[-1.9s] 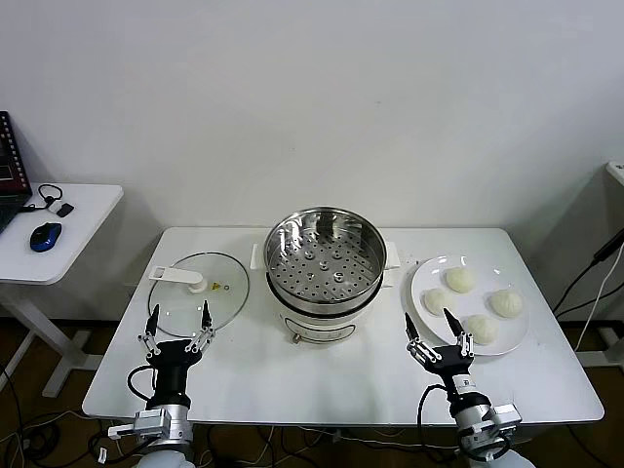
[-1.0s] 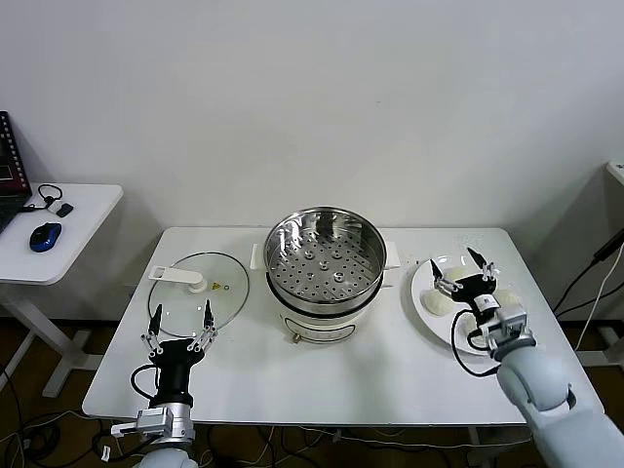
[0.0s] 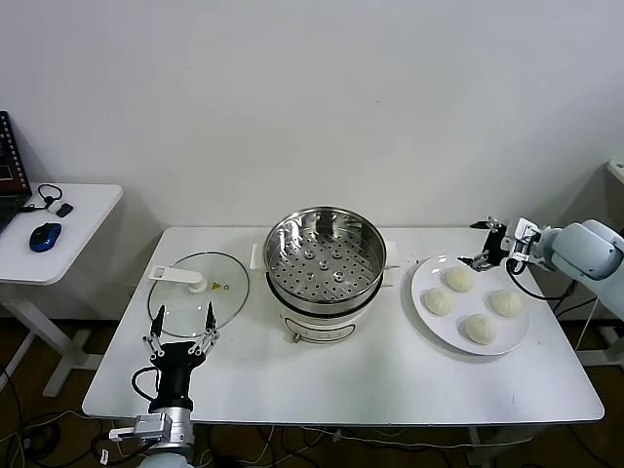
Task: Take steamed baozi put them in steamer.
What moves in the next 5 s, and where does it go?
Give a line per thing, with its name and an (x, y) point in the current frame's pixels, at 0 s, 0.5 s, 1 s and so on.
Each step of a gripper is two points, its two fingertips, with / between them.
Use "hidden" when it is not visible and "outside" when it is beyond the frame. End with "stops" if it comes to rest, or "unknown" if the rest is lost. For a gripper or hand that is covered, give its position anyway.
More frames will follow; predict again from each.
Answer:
white baozi: (460, 279) (460, 279) (460, 279) (460, 279) (460, 279) (459, 279) (459, 279) (458, 274) (458, 265) (441, 220) (389, 220)
robot's left gripper: (163, 301)/(210, 298) (160, 306)/(207, 302) (154, 311)/(202, 307) (152, 314)/(199, 310) (152, 316)/(199, 311) (153, 316)/(200, 312) (154, 317)/(200, 312) (153, 315)/(200, 311) stops
robot's right gripper: (474, 238)/(464, 270) (476, 254)/(478, 287) (470, 249)/(479, 279) (462, 254)/(472, 283) (460, 261)/(469, 289) (460, 265)/(468, 293) (457, 266)/(464, 294) (457, 268)/(461, 287) (458, 247)/(463, 267) (426, 207)/(434, 229) (368, 211)/(386, 231)

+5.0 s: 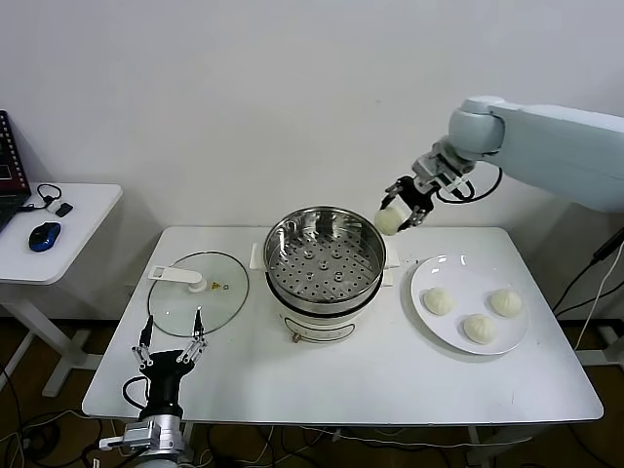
white baozi: (389, 220) (349, 221) (328, 228) (324, 233) stops
robot's left gripper: (152, 311)/(198, 306) (151, 311)/(197, 305) (148, 310)/(193, 303) (147, 309)/(191, 302) (147, 307)/(191, 301) (145, 306)/(190, 300) (138, 307)/(184, 300) (144, 305)/(191, 299) (146, 306)/(191, 300) (142, 308)/(187, 301) (140, 311)/(185, 304)
robot's right gripper: (368, 211)/(386, 231) (324, 214)/(349, 225) (313, 228)/(339, 234) (311, 233)/(336, 238) (308, 231)/(336, 238) (306, 224)/(338, 233) (323, 216)/(359, 226) (364, 217)/(397, 240) (438, 226)/(454, 257) (452, 259)/(462, 290) (444, 275)/(452, 305)

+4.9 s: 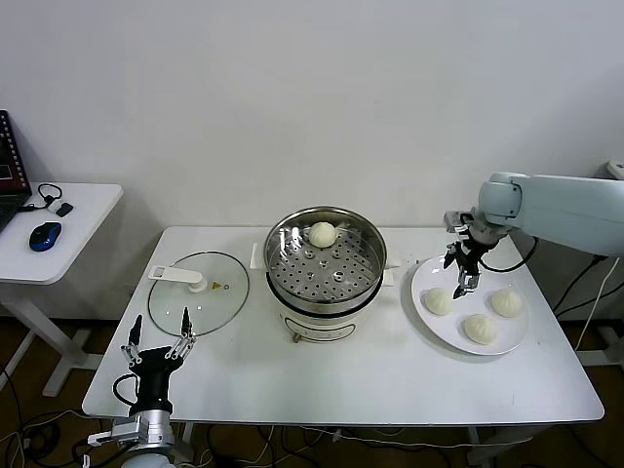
white baozi: (439, 301) (439, 301) (439, 301) (439, 301) (438, 301) (437, 292) (436, 275) (402, 248) (355, 230) (314, 245) (295, 254)
robot's right gripper: (446, 272)/(454, 302) (441, 287)/(448, 317) (438, 285)/(445, 314) (438, 286)/(445, 315) (439, 292)/(444, 314) (440, 292)/(444, 308) (438, 268)/(444, 284) (406, 232)/(412, 249) (349, 220)/(353, 237) (311, 240)/(314, 257) (294, 247)/(296, 263)

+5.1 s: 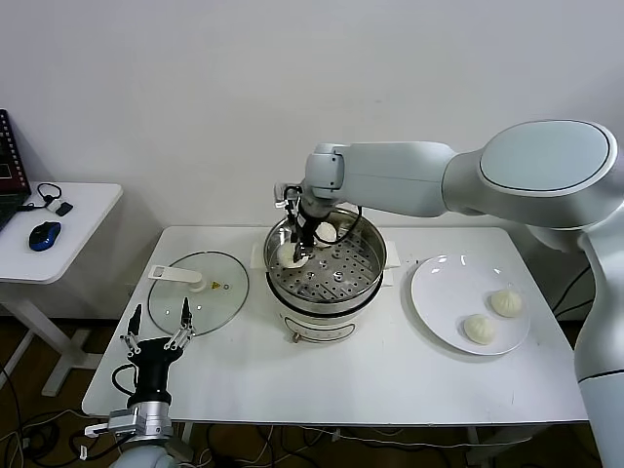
robot's left gripper: (139, 300)/(185, 294) (139, 298)/(185, 291) (138, 296)/(184, 290) (138, 295)/(185, 289) (143, 295)/(190, 290) (146, 299)/(193, 294) (145, 307)/(192, 302) (146, 311)/(193, 305) stops
robot's right gripper: (293, 248)/(296, 264) (289, 242)/(292, 268) (301, 232)/(306, 263) (342, 228)/(349, 261) (397, 238)/(407, 274) (468, 263)/(481, 302) (501, 284)/(514, 321) (490, 302)/(503, 338) (479, 307)/(491, 341) (475, 309)/(487, 341) (476, 312)/(488, 344)

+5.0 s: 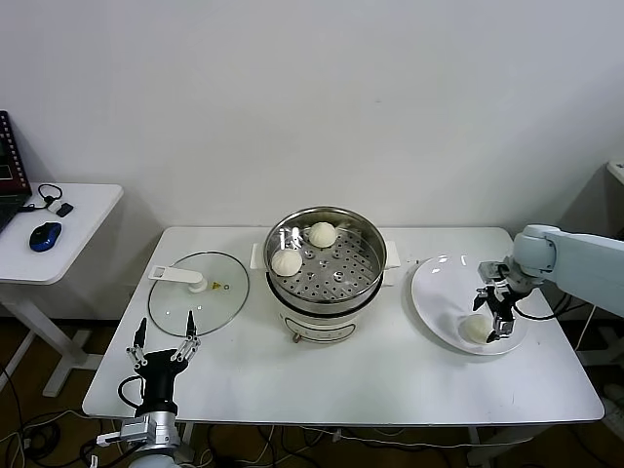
white baozi: (481, 329) (481, 329) (466, 305) (452, 281) (404, 242) (356, 242) (341, 256) (333, 271) (325, 286) stops
robot's right gripper: (476, 312)/(488, 344) (476, 316)/(488, 345) (477, 321)/(487, 341) (452, 278)/(464, 299) (399, 228)/(416, 249) (342, 234)/(366, 250) (323, 259)/(350, 268) (317, 281)/(343, 287) (306, 282)/(343, 290) (329, 268)/(367, 278) (380, 245)/(408, 274)

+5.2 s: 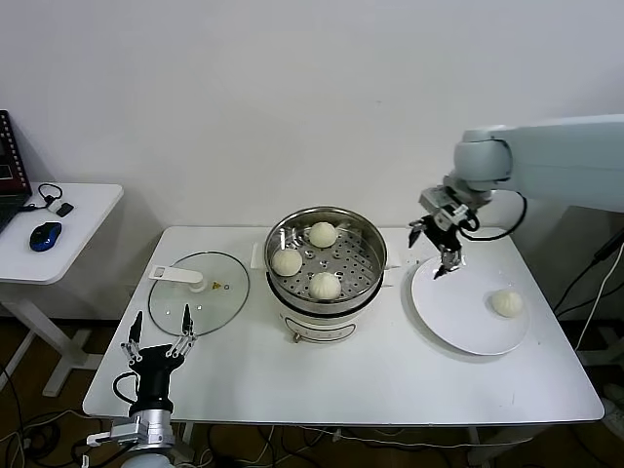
white baozi: (506, 303) (506, 303) (506, 303) (506, 303) (506, 303) (506, 303) (507, 303) (507, 297) (503, 282) (458, 252) (399, 228)
robot's left gripper: (140, 307)/(186, 300) (145, 313)/(191, 306) (148, 322)/(194, 315) (154, 325)/(198, 319) (153, 326)/(197, 321) (152, 327)/(196, 321) (151, 327)/(195, 321) (152, 327)/(196, 321) (151, 322)/(195, 316) (146, 318)/(191, 312) (141, 315)/(187, 309)
robot's right gripper: (413, 249)/(437, 281) (481, 269)/(501, 303) (513, 277)/(532, 310) (516, 280)/(533, 311) (506, 282)/(521, 313) (503, 285)/(518, 316) (504, 291)/(518, 320) (505, 294)/(515, 317) (502, 277)/(514, 300) (458, 232)/(467, 257) (402, 219)/(409, 245)

